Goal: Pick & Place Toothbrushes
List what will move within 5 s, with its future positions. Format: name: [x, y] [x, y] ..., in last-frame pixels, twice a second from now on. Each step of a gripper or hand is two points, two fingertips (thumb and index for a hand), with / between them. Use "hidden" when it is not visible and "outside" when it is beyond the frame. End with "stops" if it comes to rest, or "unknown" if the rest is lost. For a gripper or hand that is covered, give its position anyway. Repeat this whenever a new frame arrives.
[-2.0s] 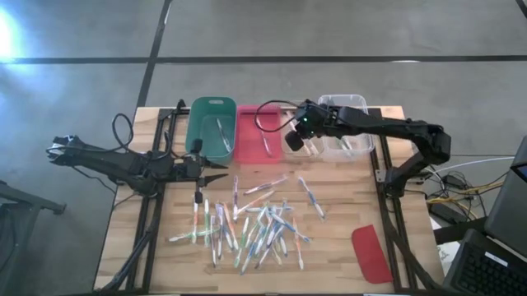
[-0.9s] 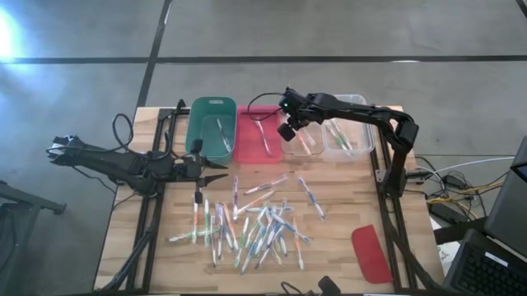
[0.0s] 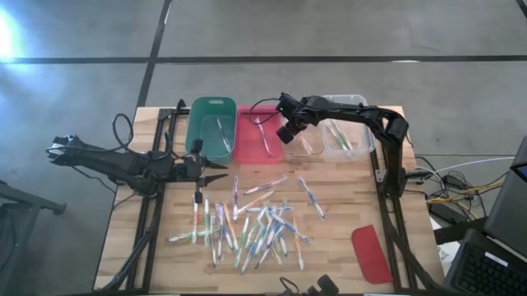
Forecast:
robot's left gripper: [228, 168]/[228, 174] [228, 168]/[228, 174] [228, 168]/[228, 174] [228, 168]/[228, 174] [228, 168]/[228, 174] [228, 168]/[228, 174] [228, 168]/[229, 174] [242, 180]/[241, 186] [256, 187]/[255, 192] [257, 189]/[256, 195] [264, 203]/[262, 208]
robot's right gripper: [292, 128]/[296, 126] [297, 126]/[302, 121] [294, 129]/[298, 126] [293, 156]/[294, 155] [313, 160]/[313, 160] [333, 159]/[334, 157] [341, 156]/[342, 152] [334, 161]/[336, 154] [324, 159]/[328, 149] [329, 159]/[333, 147] [338, 162]/[342, 149]

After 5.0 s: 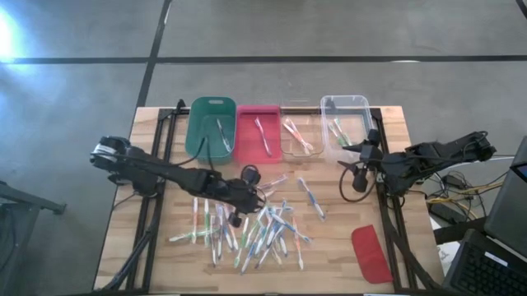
blue toothbrush: [291, 228] [291, 228] [291, 228] [291, 228] [291, 228] [291, 228] [291, 227] [290, 225] [299, 200] [288, 156] [274, 166]
robot's left gripper: [264, 203]/[262, 208] [277, 210]/[273, 217] [279, 212]/[273, 220] [280, 213]/[274, 221] [282, 213]/[277, 221] [282, 214]/[277, 222] [281, 216]/[278, 221] [280, 217]/[278, 220] [285, 199]/[284, 202] [268, 151]/[269, 156] [251, 155]/[252, 159]
robot's right gripper: [338, 162]/[342, 149] [335, 167]/[340, 153] [331, 167]/[337, 149] [336, 177]/[337, 155] [337, 178]/[338, 158] [337, 176]/[338, 159] [336, 176]/[337, 161] [336, 175]/[337, 162] [336, 177]/[337, 161] stops

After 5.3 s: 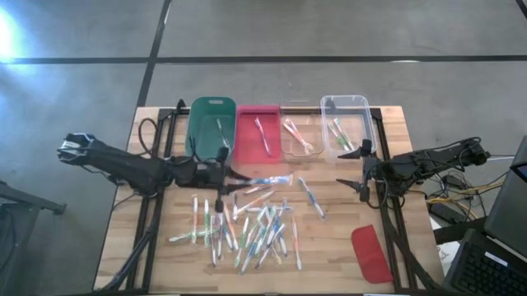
blue toothbrush: [265, 181] [247, 181] [245, 179] [246, 179] [247, 179] [248, 179] [248, 180] [248, 180] [247, 180] [246, 181] [241, 180]
robot's left gripper: [252, 181]/[252, 185] [241, 182]/[241, 186] stops
robot's right gripper: [336, 179]/[337, 159] [336, 178]/[337, 160] [335, 176]/[336, 162] [320, 165]/[322, 153] [285, 182]/[289, 168] [256, 186]/[260, 173] [249, 187]/[252, 176] [247, 181]/[251, 171] [248, 178]/[249, 176] [248, 180]/[248, 180] [244, 181]/[245, 180]

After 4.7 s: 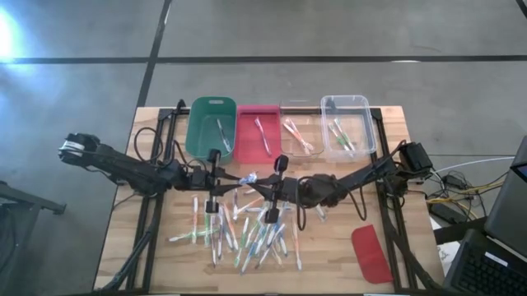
blue toothbrush: [245, 181] [240, 179] [238, 178] [239, 177] [240, 175] [239, 176] [250, 175] [262, 183] [276, 186] stops
robot's left gripper: [243, 180]/[243, 185] [243, 180]/[243, 184] [243, 180]/[243, 184] [244, 180]/[244, 185] [244, 182]/[244, 186] [245, 180]/[244, 189] [246, 178]/[245, 194] [255, 182]/[254, 197] [256, 181]/[255, 196] [258, 172]/[261, 185] [264, 175]/[265, 189]
robot's right gripper: [247, 180]/[247, 180] [242, 183]/[243, 179] [240, 182]/[242, 173] [240, 180]/[242, 172] [240, 177]/[240, 177] [241, 178]/[241, 177] [253, 180]/[253, 180] [269, 192]/[269, 192] [285, 193]/[285, 192] [288, 189]/[289, 189] [283, 191]/[284, 191]

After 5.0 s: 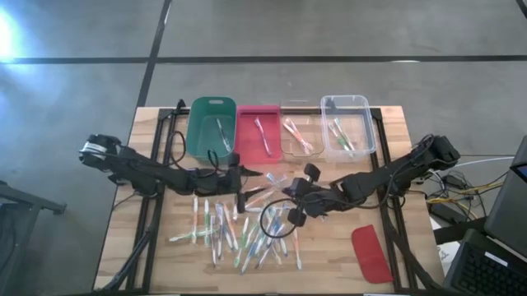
blue toothbrush: [278, 187] [282, 188] [282, 191] [286, 201] [286, 202] [286, 203] [280, 206] [263, 170] [259, 150] [260, 137] [260, 132]
robot's left gripper: [264, 175]/[265, 189] [262, 183]/[260, 195] [278, 191]/[273, 199] [287, 192]/[281, 198] [287, 191]/[284, 193] [284, 192]/[284, 192] [268, 186]/[268, 187] [250, 148]/[250, 148] [248, 137]/[248, 137] [250, 127]/[249, 127] [251, 122]/[251, 122]
robot's right gripper: [283, 191]/[284, 191] [291, 197]/[291, 197] [291, 199]/[291, 198] [292, 205]/[292, 204] [291, 205]/[291, 205] [290, 205]/[291, 203] [296, 208]/[299, 200] [309, 202]/[312, 196] [318, 190]/[320, 186] [327, 179]/[328, 177] [333, 175]/[335, 172]

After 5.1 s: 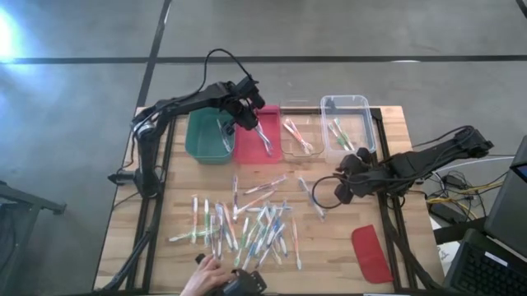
hand on the left: [224, 289]/[236, 276] [228, 286]/[241, 272] [230, 284]/[241, 271] [238, 281]/[236, 273] outside outside outside outside outside outside outside
robot's left gripper: [250, 124]/[250, 124] [252, 129]/[251, 130] [254, 125]/[250, 129] [254, 114]/[251, 119] [251, 109]/[249, 115] [235, 106]/[236, 114] [222, 127]/[221, 132] [212, 163]/[211, 166] [194, 191]/[192, 193] [201, 198]/[199, 199] [209, 204]/[206, 207]

